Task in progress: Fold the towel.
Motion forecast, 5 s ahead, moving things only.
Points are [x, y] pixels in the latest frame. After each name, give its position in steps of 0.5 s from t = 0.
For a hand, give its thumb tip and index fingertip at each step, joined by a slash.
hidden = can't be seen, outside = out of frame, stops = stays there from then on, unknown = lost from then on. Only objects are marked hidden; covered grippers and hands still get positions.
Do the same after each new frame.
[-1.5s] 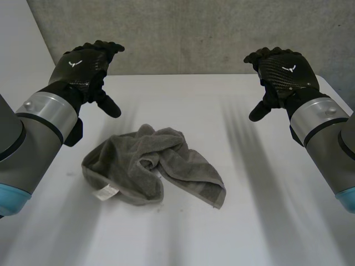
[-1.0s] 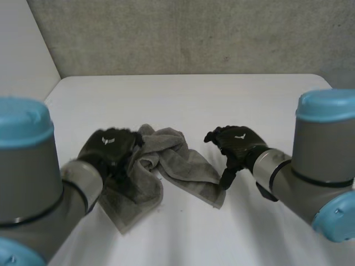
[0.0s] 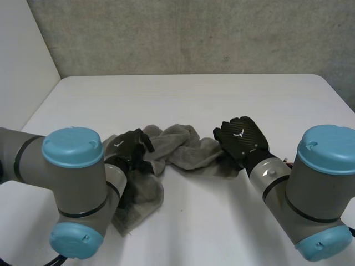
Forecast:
gray towel: [156, 167] [166, 156] [176, 146] [187, 138] [201, 145] [197, 159] [191, 161] [189, 160] [185, 155] [197, 159] [206, 153]
left robot hand: [151, 170]/[153, 151] [143, 166]/[147, 142] [135, 163]/[141, 133] [126, 155]/[134, 123] [110, 133]/[118, 107] [116, 151]/[128, 118] [110, 165]/[126, 113] [114, 177]/[117, 129] [112, 179]/[116, 151] [104, 175]/[102, 158] [105, 158]/[112, 146]
right robot hand: [230, 161]/[217, 137] [241, 146]/[229, 124] [252, 132]/[241, 111] [267, 120]/[257, 101] [299, 115]/[290, 102] [287, 146]/[277, 122] [256, 180]/[241, 132] [206, 202]/[193, 159] [248, 165]/[240, 142] [308, 164]/[296, 145] [322, 206]/[297, 183]

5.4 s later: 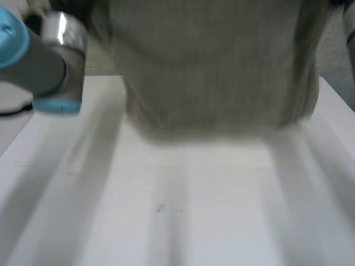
gray towel: [213, 62] [191, 94] [187, 161] [195, 163] [200, 157] [202, 154] [203, 156] [206, 160] [209, 163] [204, 166] [195, 168]
left robot hand: [94, 22]/[95, 3] [114, 103]/[119, 82] [100, 194]/[105, 180] [97, 146]/[105, 133] [107, 138]/[121, 113] [107, 148]/[124, 107] [112, 154]/[130, 105] [126, 151]/[145, 100] [139, 148]/[160, 95] [145, 148]/[164, 93] [146, 149]/[161, 94]
right robot hand: outside [276, 103]/[269, 84] [294, 188]/[276, 170] [300, 159]/[282, 138] [292, 140]/[279, 106] [296, 163]/[285, 132] [284, 180]/[271, 151] [256, 176]/[241, 139] [229, 171]/[211, 128] [214, 168]/[195, 120] [206, 165]/[188, 115]

